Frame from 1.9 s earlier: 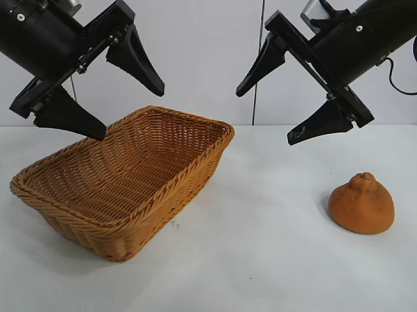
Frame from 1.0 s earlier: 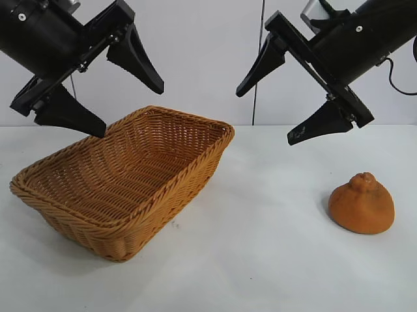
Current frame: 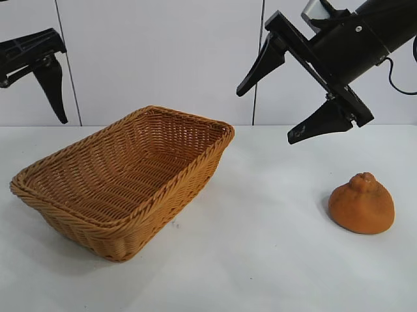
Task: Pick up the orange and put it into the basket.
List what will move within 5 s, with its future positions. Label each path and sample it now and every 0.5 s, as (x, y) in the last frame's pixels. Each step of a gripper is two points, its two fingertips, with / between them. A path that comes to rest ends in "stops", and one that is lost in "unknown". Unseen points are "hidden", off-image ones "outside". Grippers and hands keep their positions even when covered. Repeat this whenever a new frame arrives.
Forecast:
brown wicker basket: (124, 181) (124, 181) (124, 181) (144, 176) (159, 162) (174, 170) (182, 189) (182, 192) stops
left gripper: (66, 123)/(0, 159) (85, 176)/(11, 228) (85, 212)/(45, 245) (74, 210)/(65, 219) (76, 174)/(64, 178) (88, 172)/(74, 174) (100, 188)/(84, 189) (125, 151)/(64, 171) (28, 109)/(9, 119) outside outside

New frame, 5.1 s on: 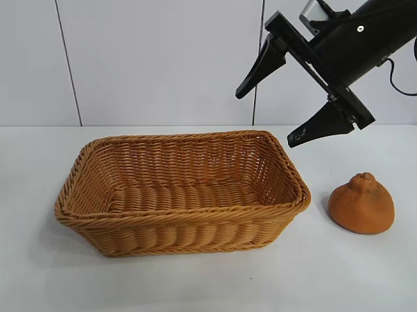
orange with knobby top: (362, 205) (362, 205) (362, 205) (362, 205) (364, 207) (351, 179) (275, 116) (187, 145) (178, 186) (173, 190) (173, 190)
right gripper: (237, 97)/(289, 145) (237, 83)/(288, 131) (291, 96)/(354, 118) (327, 131)/(395, 145) (336, 188)/(396, 197) (344, 179)/(365, 171) (267, 118)/(290, 112) (180, 147)/(200, 143) (167, 182)/(206, 180) (196, 123)/(263, 123) (287, 87)/(349, 91)

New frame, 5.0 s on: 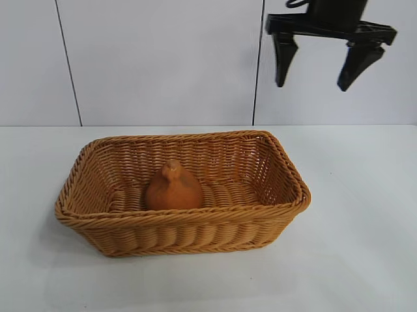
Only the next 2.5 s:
right gripper: (280, 86)/(343, 90) (365, 96)/(416, 99) outside outside outside outside

